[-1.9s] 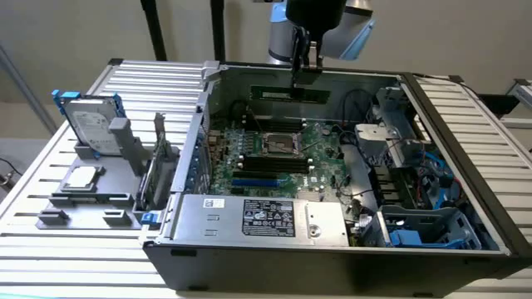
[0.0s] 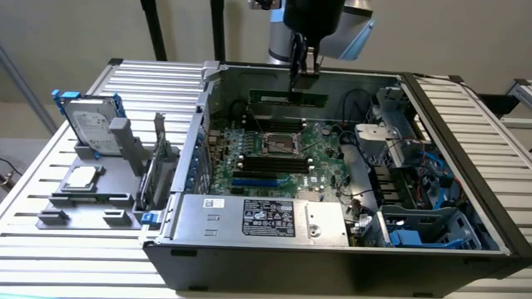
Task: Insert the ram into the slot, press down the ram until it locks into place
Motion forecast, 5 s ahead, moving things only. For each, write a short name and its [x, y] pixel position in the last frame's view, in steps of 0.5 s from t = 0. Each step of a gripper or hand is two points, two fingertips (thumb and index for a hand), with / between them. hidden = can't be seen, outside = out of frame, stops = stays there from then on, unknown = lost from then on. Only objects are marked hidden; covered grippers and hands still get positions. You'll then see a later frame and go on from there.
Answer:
green RAM stick: [288, 98] [285, 102] [283, 106] [282, 110] [281, 115] [281, 121] [281, 127] [281, 132] [280, 136] [280, 139] [278, 143]
black robot gripper: [294, 97]/[295, 93] [291, 101]/[292, 97] [290, 105]/[290, 101] [288, 109]/[289, 105] [288, 114]/[288, 110] [288, 120]/[288, 116] [288, 126]/[288, 122] [288, 131]/[288, 127] [287, 135]/[288, 131] [286, 138]/[287, 134] [285, 142]/[286, 138]

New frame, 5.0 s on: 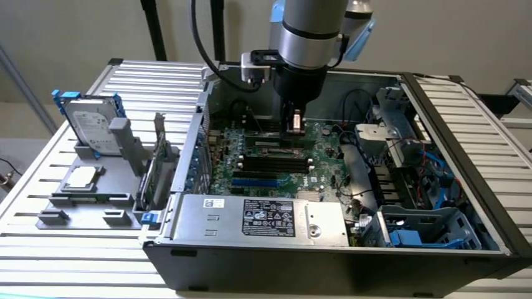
green RAM stick: [278, 143] [278, 147] [278, 150] [277, 153] [277, 156] [277, 159] stops
black robot gripper: [285, 142]/[286, 138] [285, 146]/[286, 142] [284, 149]/[285, 145] [284, 152]/[285, 148] [283, 155]/[284, 151] [283, 158]/[283, 154] stops

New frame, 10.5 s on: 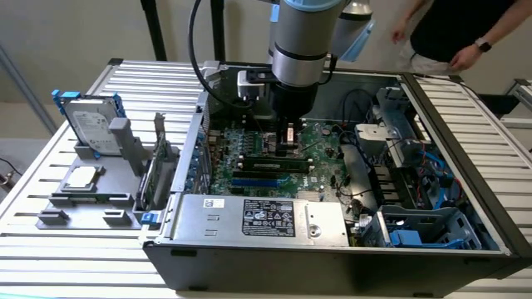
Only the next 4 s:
human hand on the left: [401, 40]/[394, 43] outside [273, 52]/[269, 56] [222, 52]/[217, 57] [156, 52]/[150, 57] [86, 52]/[80, 57] outside outside outside
human hand on the right: [451, 64]/[455, 70] [450, 76]/[455, 81] outside outside [164, 25]/[170, 31] [63, 30]/[71, 38] outside outside outside

